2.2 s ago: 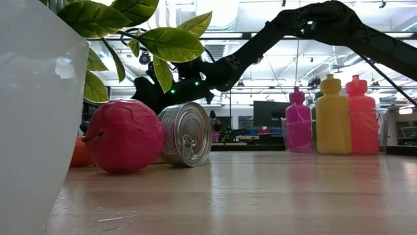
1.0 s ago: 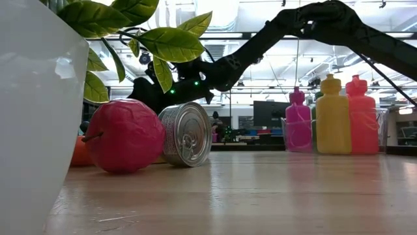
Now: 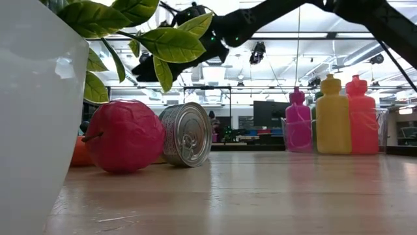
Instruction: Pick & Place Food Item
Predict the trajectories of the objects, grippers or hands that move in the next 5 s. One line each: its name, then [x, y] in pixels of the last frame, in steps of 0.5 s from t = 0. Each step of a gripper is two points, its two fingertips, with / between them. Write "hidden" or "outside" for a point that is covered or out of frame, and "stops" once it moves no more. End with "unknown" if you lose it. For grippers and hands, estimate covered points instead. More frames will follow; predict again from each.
robot's right gripper: [134, 69]/[138, 77] [132, 73]/[134, 85] [121, 88]/[134, 96] [114, 119]/[130, 123] [113, 132]/[130, 134] [112, 131]/[126, 135] [117, 135]/[134, 136] [113, 124]/[131, 126] [123, 140]/[140, 140] [125, 141]/[137, 141] [128, 142]/[135, 142]

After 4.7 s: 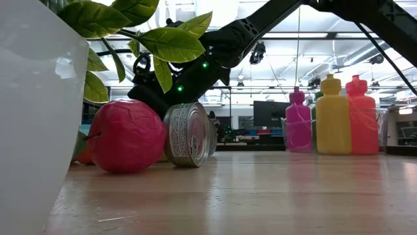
dark grape bunch: hidden hidden hidden [142, 120] [135, 97] [128, 75] [123, 64] [120, 79] [124, 99] [127, 108] [127, 108]
robot's right gripper: [127, 142]/[136, 142] [128, 143]/[135, 143] [122, 130]/[129, 131] [121, 108]/[127, 109] [135, 86]/[139, 85] [133, 60]/[139, 58] [133, 42]/[139, 43] [125, 62]/[132, 63] [118, 98]/[125, 99] [119, 104]/[126, 104] [119, 103]/[126, 104]

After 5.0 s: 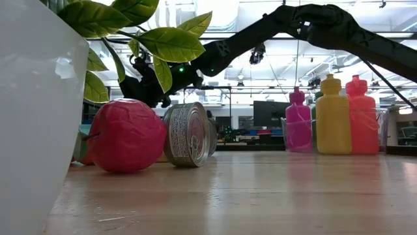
dark grape bunch: [127, 108] [127, 106] [128, 98] [134, 88] [141, 96] [140, 101] [138, 98] [138, 96] [140, 95] [135, 104] hidden
robot's right gripper: [119, 103]/[126, 104] [116, 100]/[125, 101] [116, 101]/[130, 103] [130, 89]/[142, 91] [124, 98]/[137, 100] [122, 105]/[136, 106] [122, 102]/[136, 103] [124, 96]/[138, 97] [129, 100]/[142, 101] [120, 106]/[134, 106] [110, 114]/[125, 113]

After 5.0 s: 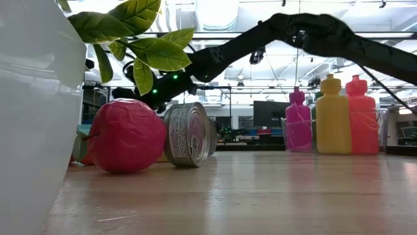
dark grape bunch: hidden hidden hidden hidden [91, 105] [92, 109] [94, 113] [95, 115] hidden hidden hidden
robot's right gripper: [110, 114]/[125, 113] [104, 113]/[119, 112] [108, 118]/[116, 117] [102, 104]/[104, 103] [92, 91]/[93, 90] [96, 97]/[97, 96] [101, 99]/[103, 100] [104, 102]/[107, 104] [104, 102]/[115, 108] [106, 100]/[119, 105] [109, 87]/[120, 92]

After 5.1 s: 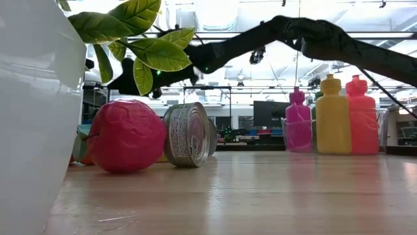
robot's right gripper: [110, 84]/[120, 89] [127, 72]/[132, 82] [135, 40]/[133, 57] [135, 10]/[139, 24] outside/[147, 9] outside/[182, 7] [233, 18]/[240, 28] [263, 20]/[267, 28] [270, 21]/[273, 30] stops

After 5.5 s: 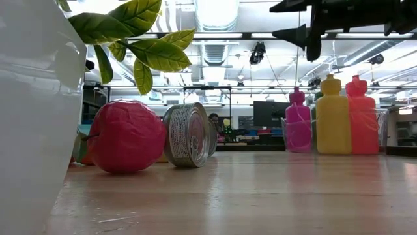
robot's left gripper: [92, 50]/[92, 50] [92, 50]/[92, 50] [95, 35]/[95, 35] [107, 35]/[107, 35] [128, 8]/[128, 8] [127, 35]/[127, 35] [130, 35]/[130, 35] [125, 33]/[126, 33] [96, 41]/[96, 41] [95, 48]/[105, 36] [98, 67]/[106, 53]

